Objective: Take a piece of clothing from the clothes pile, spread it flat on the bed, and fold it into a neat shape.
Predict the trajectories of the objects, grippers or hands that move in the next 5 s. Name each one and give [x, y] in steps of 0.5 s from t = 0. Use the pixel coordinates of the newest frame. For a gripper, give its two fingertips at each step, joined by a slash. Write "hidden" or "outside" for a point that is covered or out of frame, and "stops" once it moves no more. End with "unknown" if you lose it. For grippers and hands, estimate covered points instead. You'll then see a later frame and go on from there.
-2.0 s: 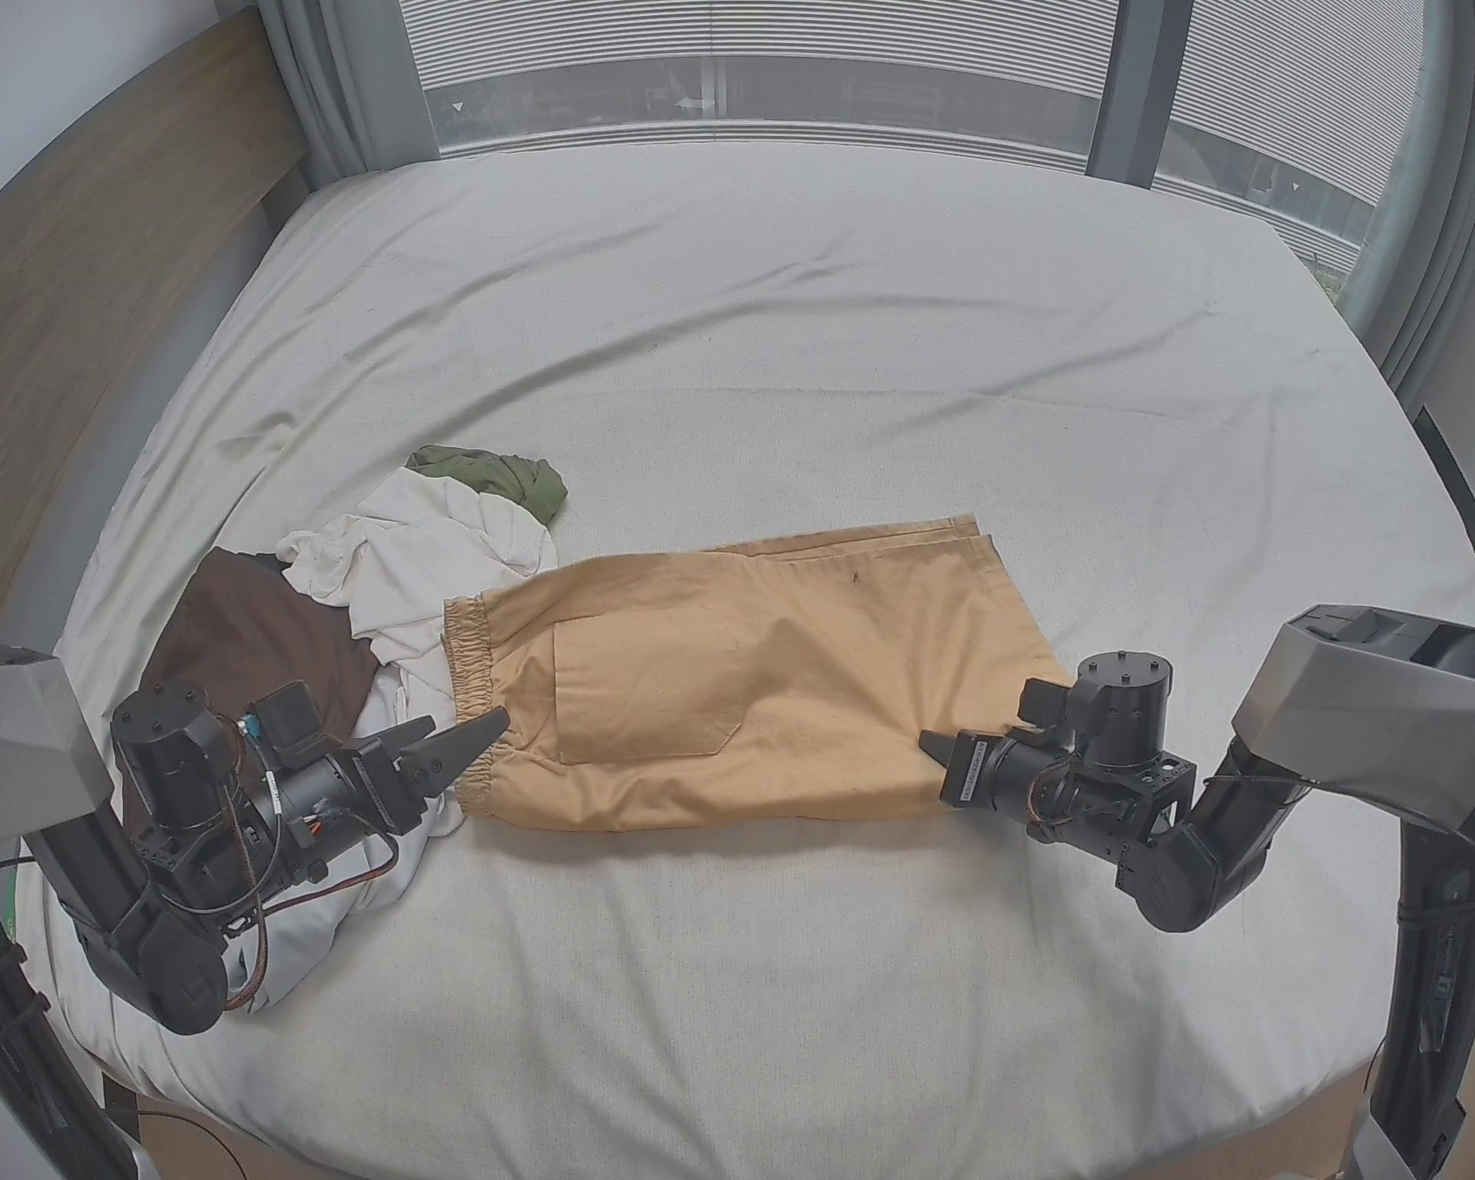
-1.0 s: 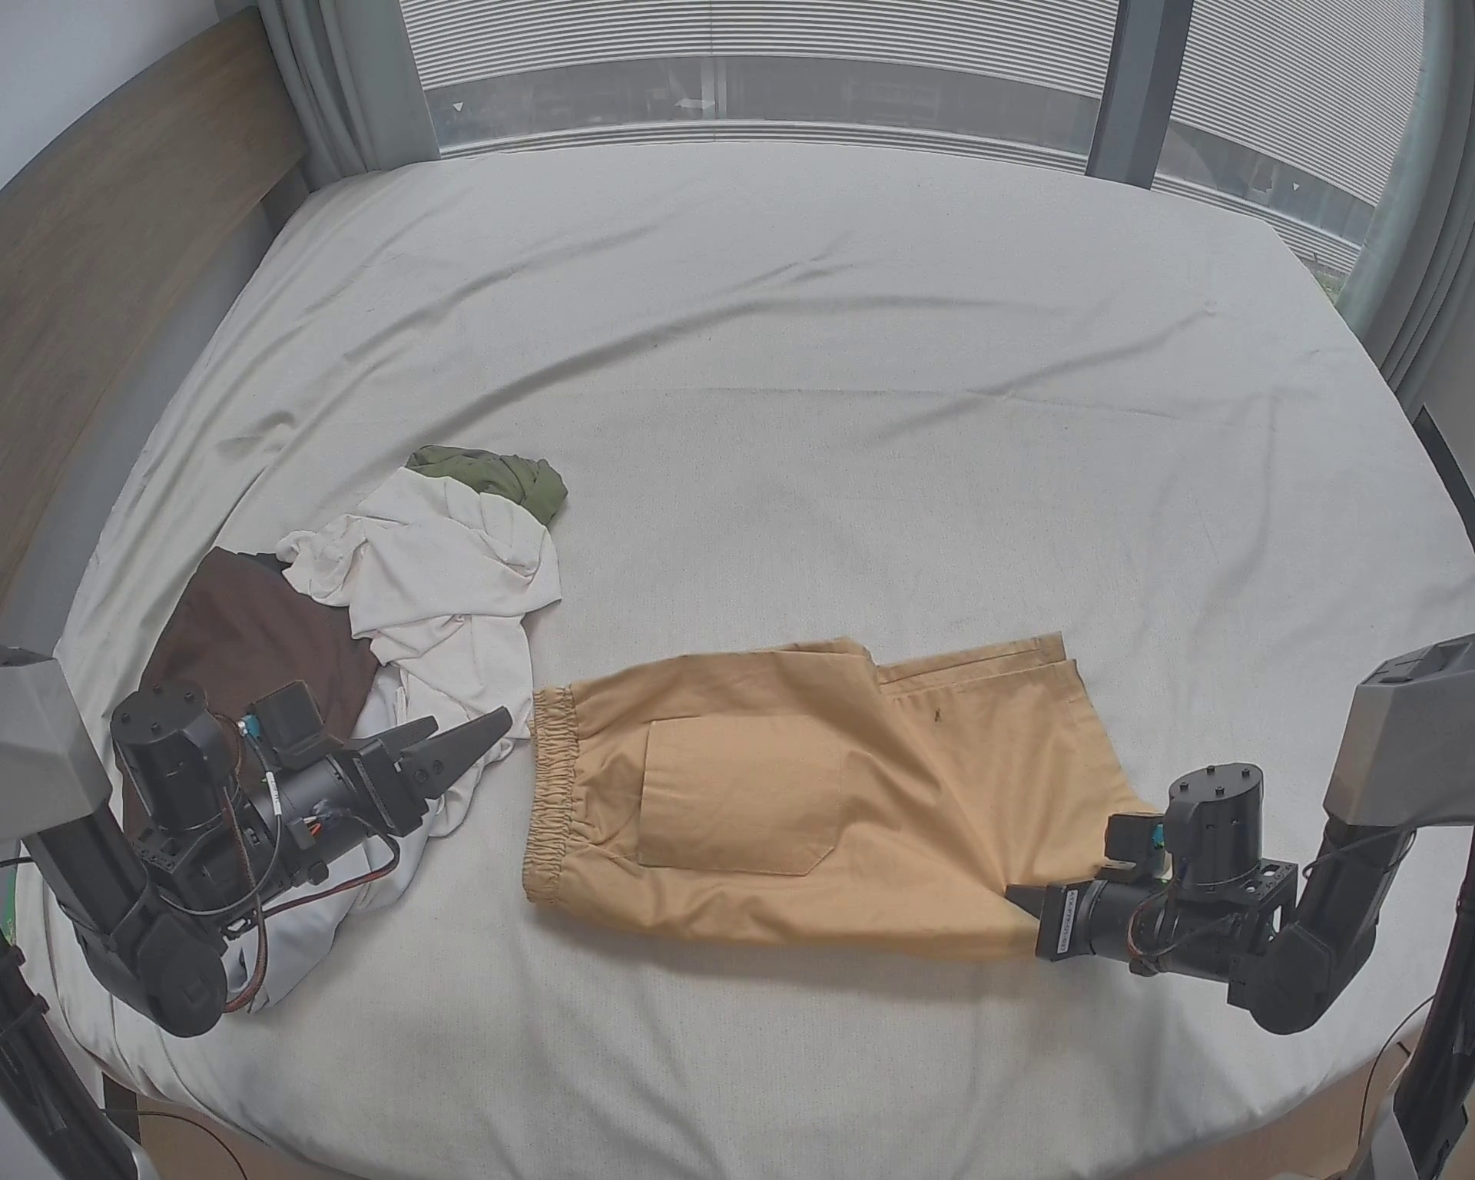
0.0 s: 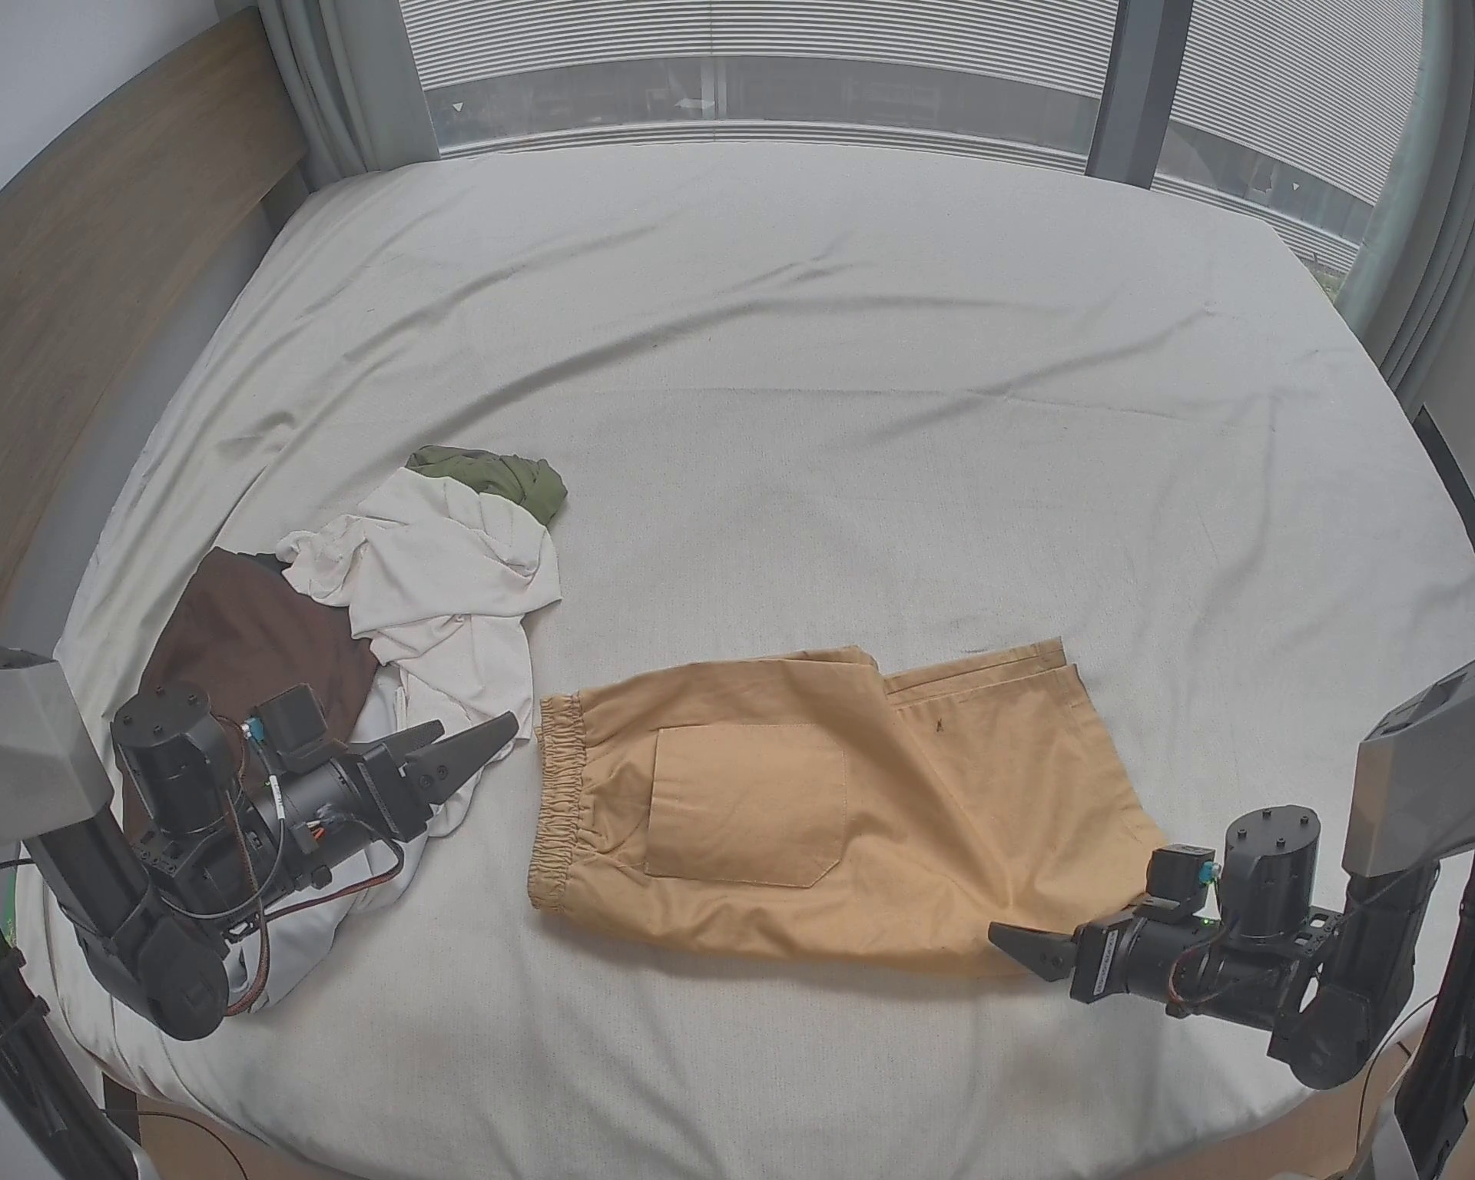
tan shorts: [857, 818] [857, 818] [857, 818] [857, 818] [857, 818] [857, 818] [857, 818] [857, 818] [850, 818] [821, 817] [815, 814]
robot's left gripper: [439, 724]/[510, 722] [444, 726]/[514, 723] [450, 730]/[521, 728] [463, 750]/[531, 745] [501, 808]/[570, 796] [527, 831]/[599, 808] [563, 846]/[630, 810] [589, 841]/[647, 799] [584, 809]/[593, 802] [519, 792]/[527, 784] [522, 769]/[530, 762]
robot's right gripper: [995, 929]/[1080, 908] [985, 938]/[1069, 907] [1044, 894]/[1125, 867] [999, 768]/[1080, 754] [958, 690]/[1031, 690] [972, 683]/[1042, 685] [971, 687]/[1041, 688] [967, 692]/[1038, 692] [965, 702]/[1036, 702] [962, 708]/[1033, 708] [958, 714]/[1029, 713]

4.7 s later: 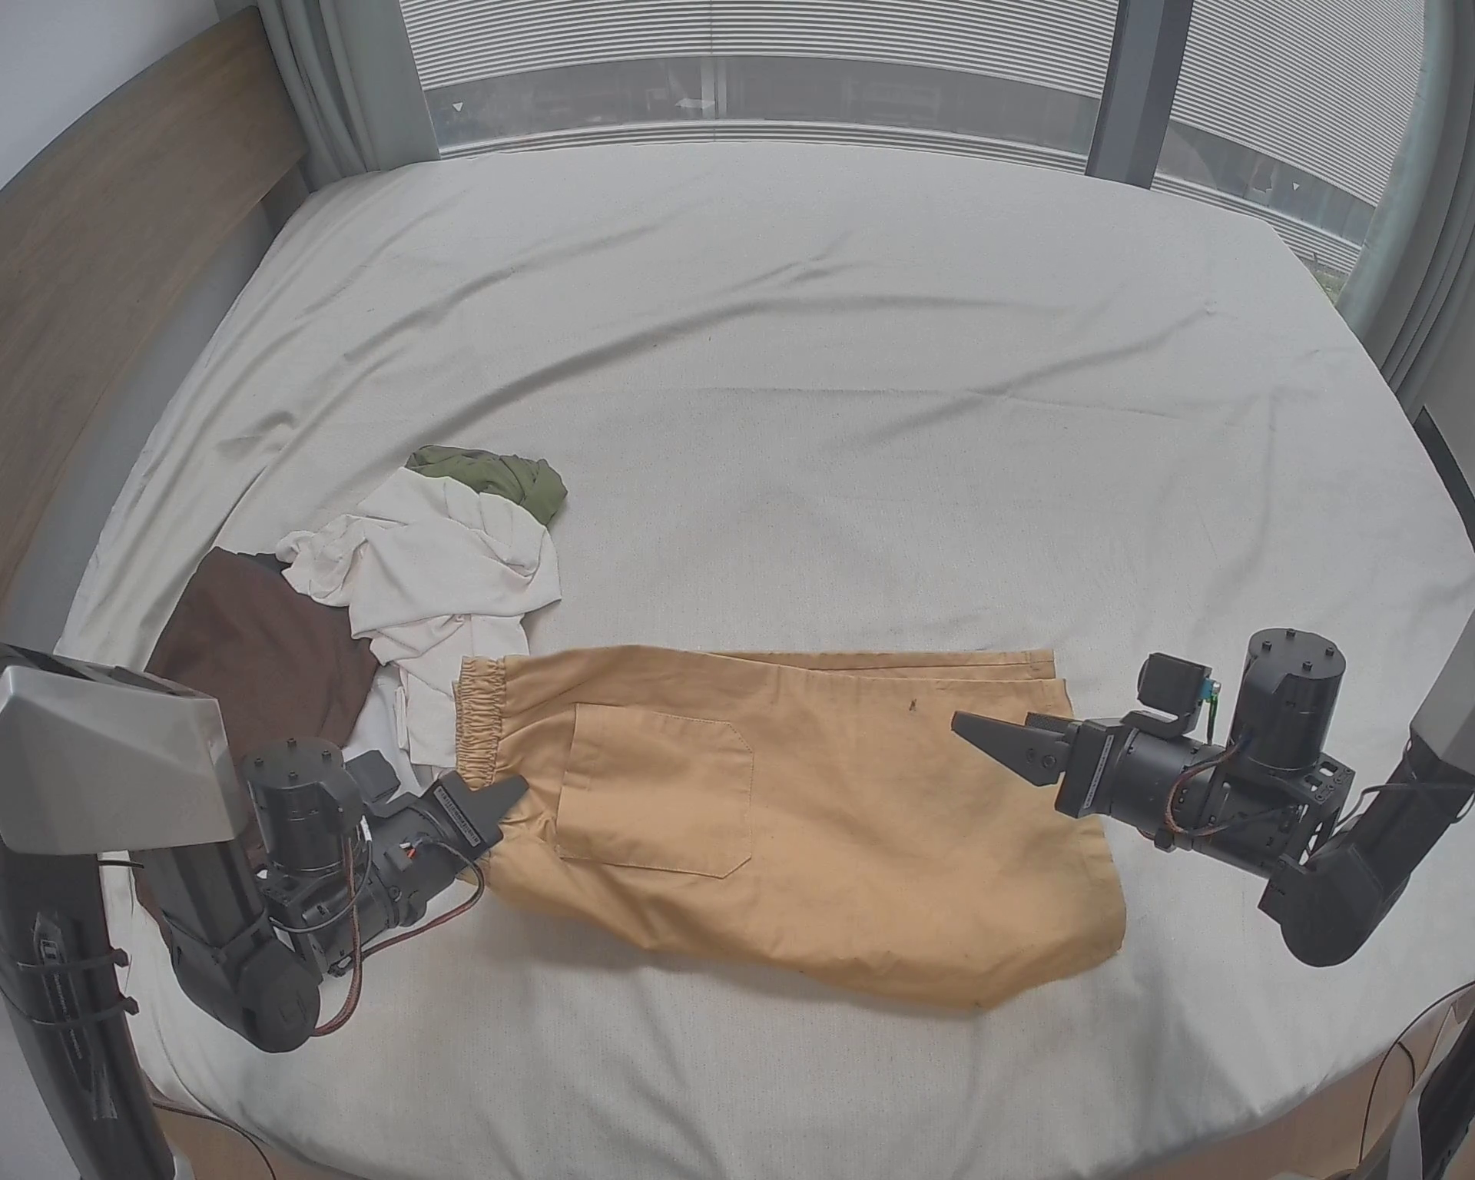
tan shorts: [804, 816] [822, 813] [852, 808] [883, 807] [916, 810] [932, 815] [939, 820] stops
robot's left gripper: [512, 787]/[520, 780] [550, 751]/[558, 744] [657, 702]/[666, 696] [724, 714]/[734, 709] [813, 741]/[825, 737] [866, 747]/[878, 743] [902, 770]/[928, 764] [864, 769]/[958, 743] [731, 758]/[824, 734] [632, 771]/[723, 757] [611, 792]/[702, 782]
robot's right gripper: [959, 713]/[1031, 712] [959, 710]/[1030, 710] [976, 669]/[1042, 678] [990, 642]/[1054, 654] [1007, 605]/[1069, 621] [1010, 586]/[1070, 604] [1020, 569]/[1078, 590] [1022, 569]/[1080, 590] [1017, 625]/[1080, 643] [1031, 755]/[1105, 750] [1027, 817]/[1103, 808]

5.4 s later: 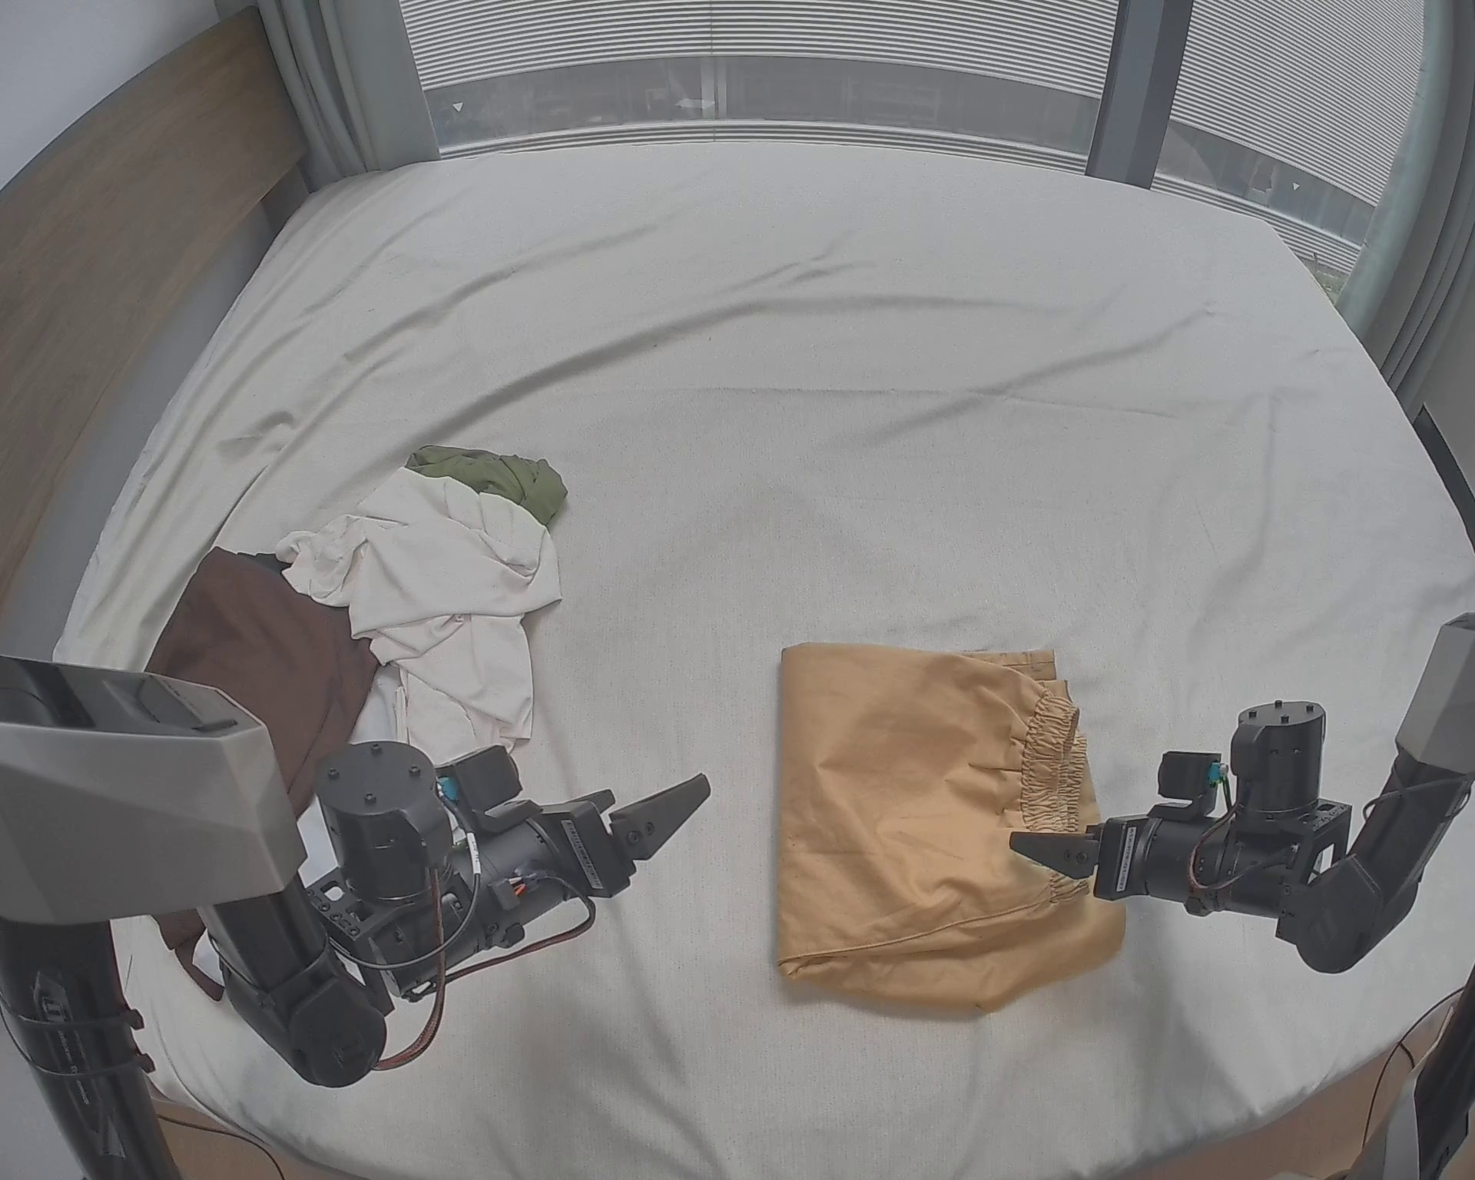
tan shorts: [945, 825] [945, 825] [948, 827] [950, 827] [950, 827] [950, 827] [947, 827] [942, 827] [933, 827] [926, 827] [909, 809]
robot's left gripper: [612, 793]/[703, 784] [614, 796]/[705, 787] [617, 798]/[709, 790] [619, 800]/[712, 793] [620, 799]/[712, 792] [600, 788]/[694, 786] [548, 784]/[650, 815] [509, 767]/[608, 814] [506, 766]/[606, 812] [497, 768]/[596, 814] [483, 758]/[582, 805]
robot's right gripper: [1017, 830]/[1087, 822] [1050, 838]/[1056, 838] [1082, 826]/[1088, 825] [1073, 831]/[1107, 827] [1051, 842]/[1123, 835] [1039, 859]/[1110, 853] [1020, 844]/[1081, 852] [998, 852]/[1054, 867] [978, 839]/[1014, 851] [988, 848]/[997, 851] [959, 796]/[967, 796]

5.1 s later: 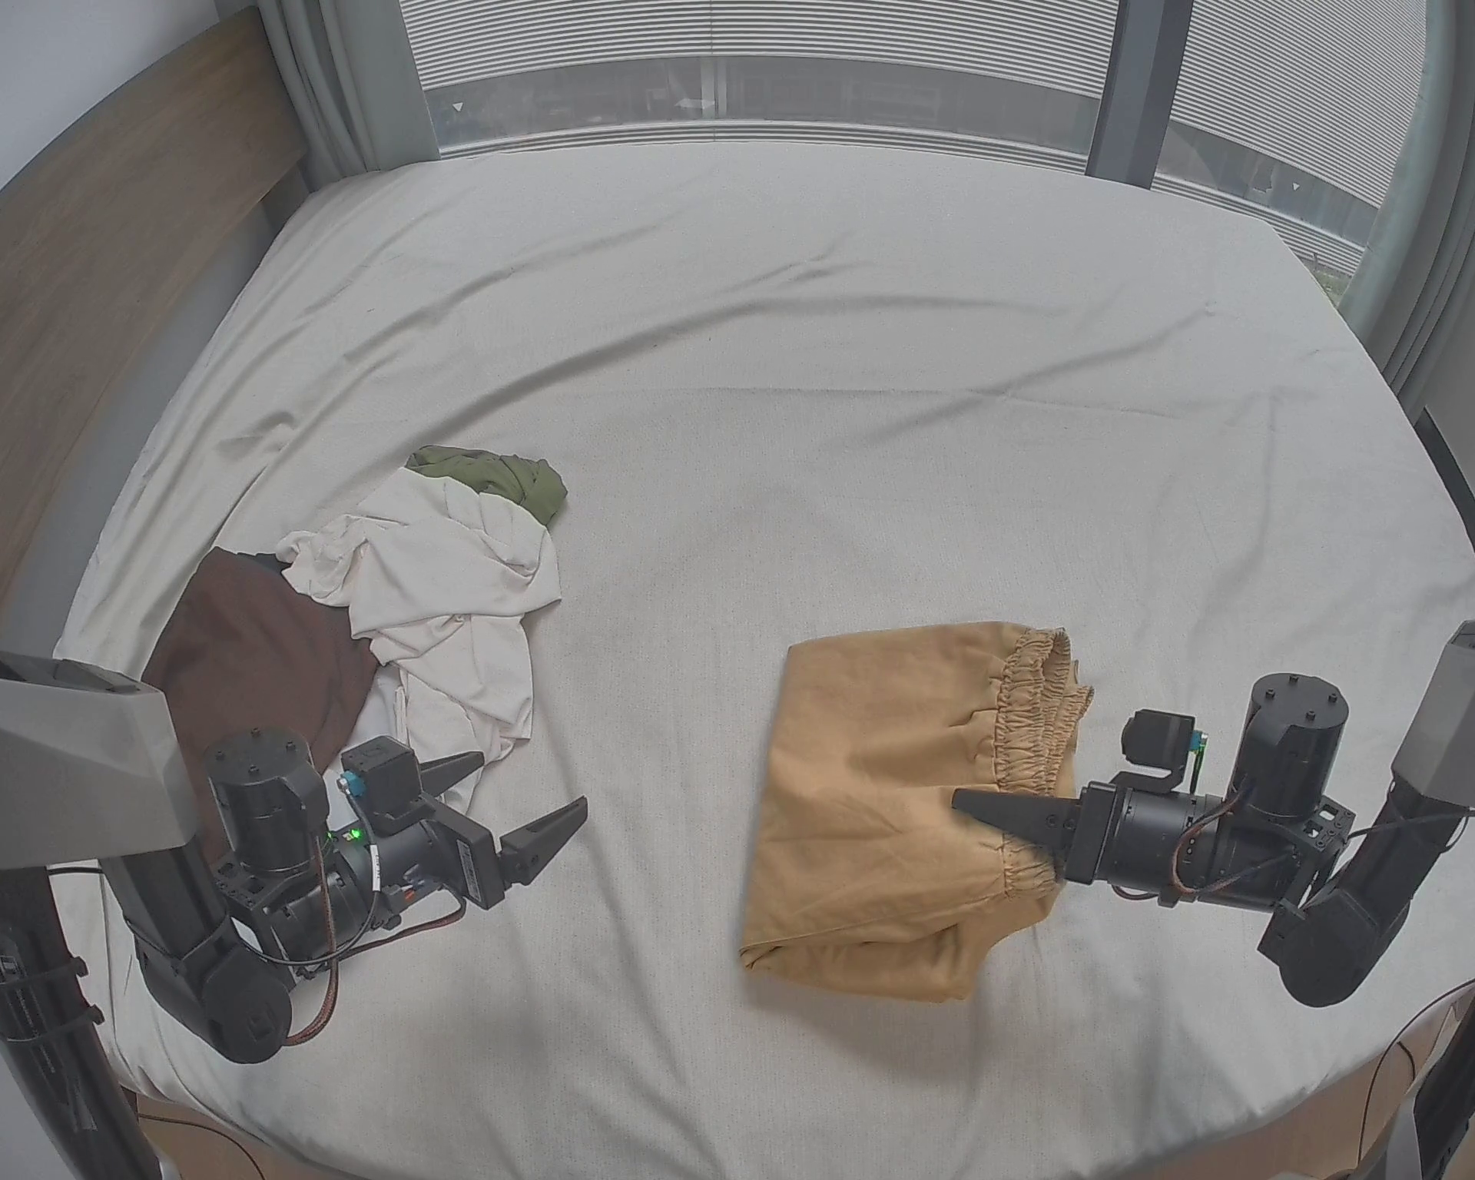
tan shorts: [906, 804] [890, 744] [843, 668] [811, 585] [772, 537] [742, 493] [773, 537] [787, 556] [797, 569] stops
robot's left gripper: [483, 757]/[581, 804] [482, 758]/[580, 805] [482, 763]/[580, 810] [481, 772]/[579, 820] [480, 780]/[577, 826] [480, 786]/[577, 832] [480, 790]/[577, 836] [479, 789]/[576, 833] [480, 787]/[577, 831] [477, 772]/[574, 812] [463, 757]/[559, 805]
robot's right gripper: [958, 785]/[966, 785] [932, 710]/[940, 710] [875, 595]/[884, 598] [838, 507]/[848, 513] [793, 459]/[804, 466] [766, 427]/[777, 433] [825, 485]/[835, 490] [842, 538]/[853, 543] [850, 570]/[911, 587] [920, 595]/[984, 609] [958, 636]/[1023, 630]

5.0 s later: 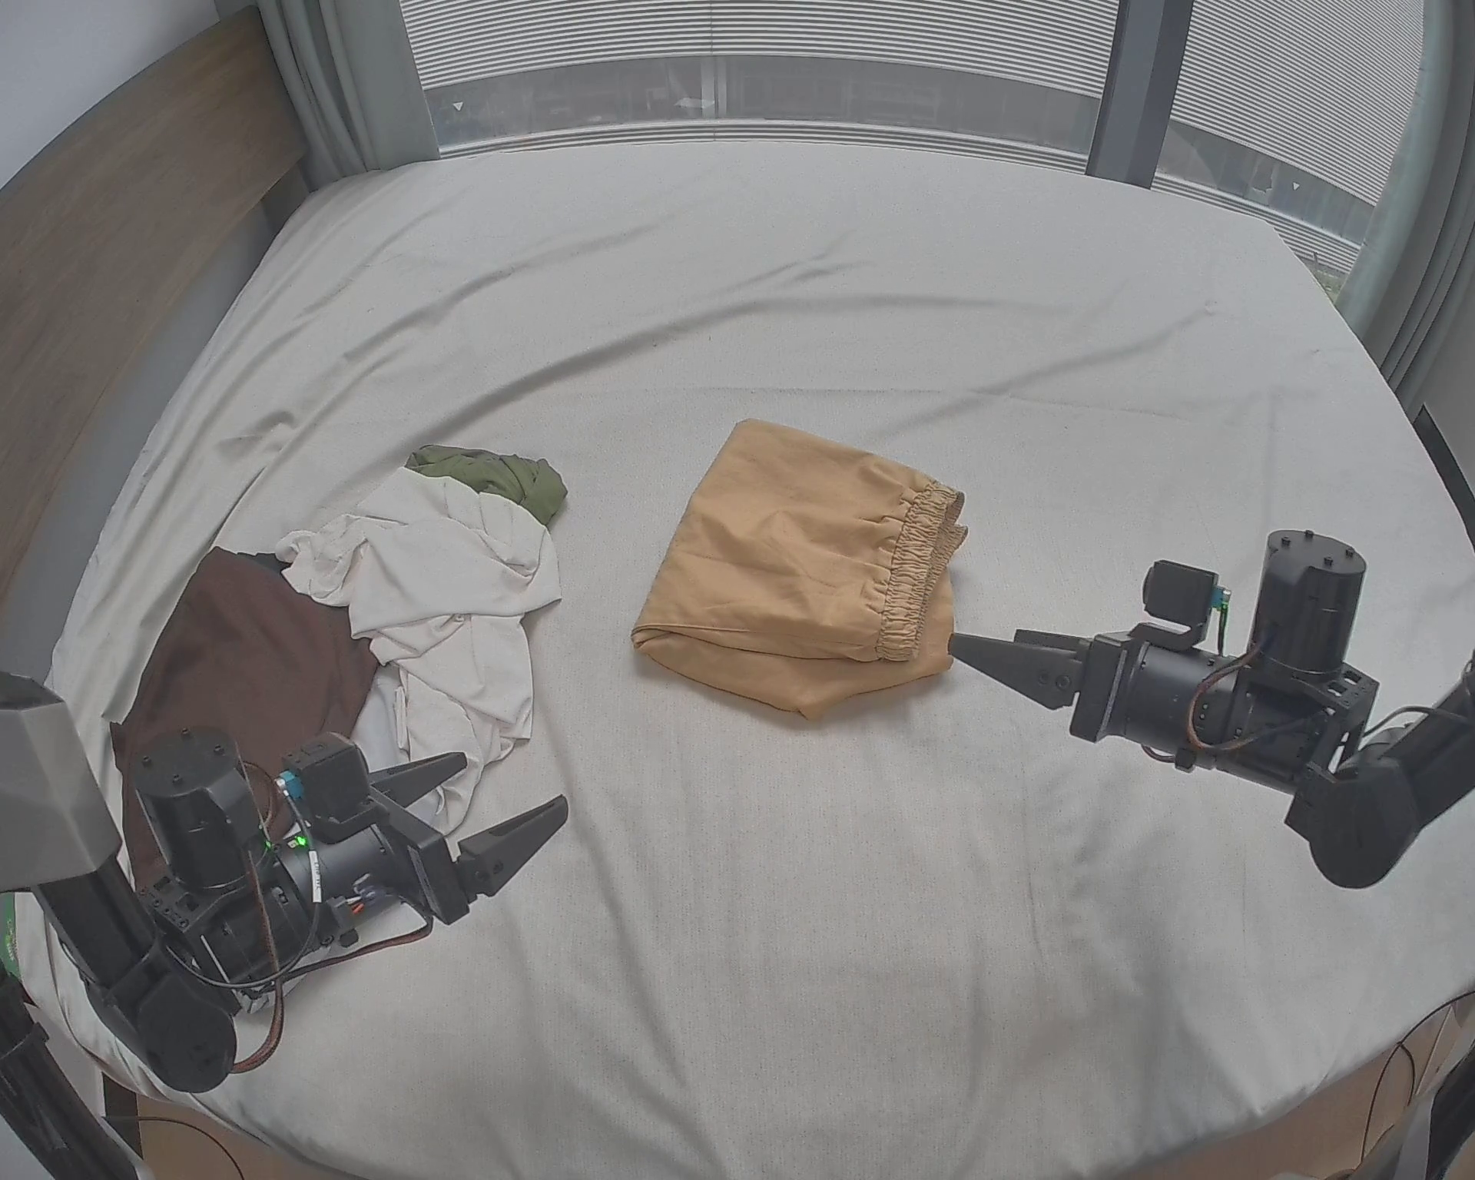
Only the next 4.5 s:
robot's left gripper: [463, 757]/[559, 805] [429, 746]/[523, 823] [307, 697]/[399, 784] [268, 786]/[353, 879] [195, 922]/[278, 1037] [88, 978]/[191, 1043] [66, 988]/[170, 1035] [91, 992]/[195, 1061] [69, 988]/[172, 1047] [66, 987]/[171, 1048]
robot's right gripper: [958, 636]/[1023, 630] [1037, 683]/[1095, 655] [1220, 864]/[1257, 791] [1323, 999]/[1370, 901] [1359, 1018]/[1421, 933] [1400, 968]/[1473, 922] [1398, 979]/[1469, 922] [1401, 977]/[1473, 918] [1403, 974]/[1473, 917] [1409, 966]/outside

